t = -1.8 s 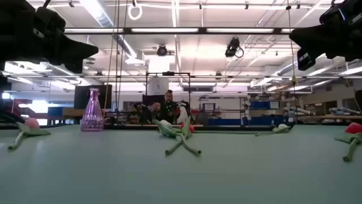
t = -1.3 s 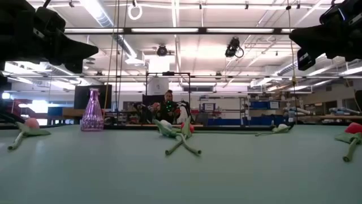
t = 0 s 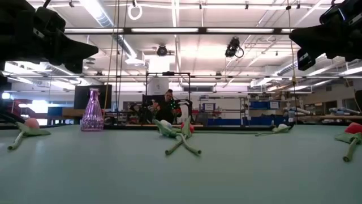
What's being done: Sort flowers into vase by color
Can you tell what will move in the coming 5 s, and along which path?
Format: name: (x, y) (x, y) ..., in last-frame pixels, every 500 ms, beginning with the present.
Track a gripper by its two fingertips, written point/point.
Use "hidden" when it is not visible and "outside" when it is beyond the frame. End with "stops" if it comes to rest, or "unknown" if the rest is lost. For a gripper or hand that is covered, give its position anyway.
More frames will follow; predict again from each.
red tulip: (351, 138) (351, 138) (351, 138) (351, 138) (351, 138) (351, 138) (351, 138) (354, 138) (346, 135) (330, 129) (281, 93)
robot's left gripper: (97, 51)/(96, 50) (97, 48)/(97, 48) (97, 47)/(97, 47) (102, 55)/(102, 54) (103, 56)/(103, 55) (103, 58)/(103, 57) (101, 73)/(101, 72) (100, 81)/(101, 74) (100, 81)/(101, 73) (101, 79)/(102, 71) (111, 55)/(111, 47)
robot's right gripper: (291, 34)/(288, 37) (291, 34)/(288, 37) (291, 28)/(289, 31) (278, 37)/(277, 40) (258, 67)/(259, 68) (246, 84)/(249, 87) (325, 109)/(351, 109) (346, 137)/outside (356, 147)/outside (336, 138)/(337, 138) (273, 106)/(273, 107)

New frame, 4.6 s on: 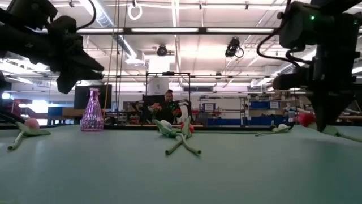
red tulip: (327, 128) (269, 84) (211, 40) (173, 16) (163, 22) (153, 27) (128, 30) (83, 24) hidden hidden hidden
robot's left gripper: (103, 76)/(104, 68) (111, 53)/(111, 44) (119, 34)/(117, 24) (140, 16)/(138, 1) (157, 9)/outside outside outside outside outside outside outside
robot's right gripper: (323, 132)/(324, 132) (253, 93)/(253, 93) (194, 25)/(194, 26) outside outside outside outside outside outside outside outside

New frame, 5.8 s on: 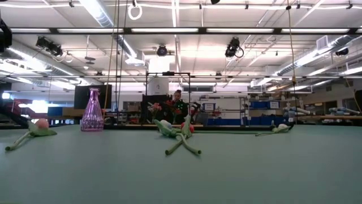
red tulip: (183, 135) (183, 135) (183, 135) (183, 135) (183, 135) (183, 135) (183, 135) (185, 135) (190, 130) (180, 106) (148, 65)
pale blue-white tulip: (175, 135) (175, 135) (175, 135) (175, 135) (175, 135) (175, 135) (175, 135) (176, 135) (185, 135) (197, 135) (194, 135)
robot's left gripper: outside outside outside (64, 10)/outside (79, 19)/(80, 6) (111, 33)/(118, 22) (112, 43)/(120, 33) (111, 43)/(119, 33) (112, 42)/(120, 32) (109, 41)/(117, 31) (103, 28)/(109, 16)
robot's right gripper: outside outside (179, 5)/(187, 17) (204, 64)/(214, 71) (206, 94)/(217, 103) (193, 118)/(204, 125) (175, 129)/(192, 139) (189, 137)/(196, 139) (186, 133)/(187, 134) (160, 101)/(161, 101) (135, 50)/(136, 51)

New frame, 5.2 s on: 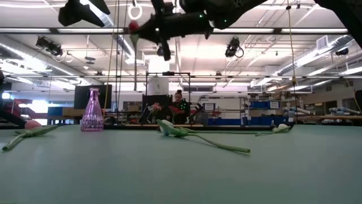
red tulip: (135, 49) (125, 33) (118, 25) (109, 25) (79, 29) (43, 34) hidden hidden hidden hidden hidden
robot's left gripper: (104, 26)/(109, 15) (124, 14)/(127, 1) (132, 8)/outside outside outside outside outside outside outside outside outside
robot's right gripper: (131, 31)/(131, 32) outside outside outside outside outside outside outside outside outside outside

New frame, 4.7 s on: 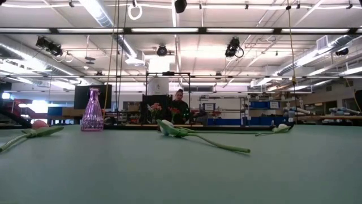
robot's left gripper: outside outside outside outside (51, 30)/(51, 18) (69, 29)/(74, 18) (81, 58)/(93, 51) (71, 78)/(86, 76) (72, 78)/(89, 75) (50, 112)/(70, 111) (21, 138)/(44, 137)
robot's right gripper: outside outside outside (157, 34)/(165, 43) (220, 78)/(230, 80) (228, 102)/(234, 103) (204, 97)/(209, 100) stops

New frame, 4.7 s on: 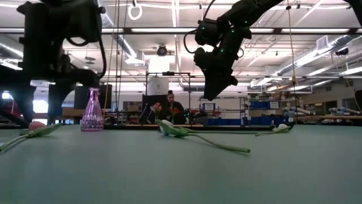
pink tulip: (31, 133) (36, 133) (40, 133) (63, 105) (100, 46) (112, 10) (125, 16) (138, 23) (142, 21) (134, 6) hidden
robot's left gripper: (30, 123)/(52, 123) (22, 139)/(45, 138) (33, 138)/(42, 138) (73, 121)/(74, 121) (121, 29)/(121, 29) outside (133, 9)/(134, 1) (156, 0)/outside outside outside outside
robot's right gripper: (204, 98)/(209, 100) (205, 98)/(209, 100) (208, 99)/(212, 101) (193, 90)/(199, 94) (139, 12)/(143, 30) outside outside outside outside outside outside/(153, 7)

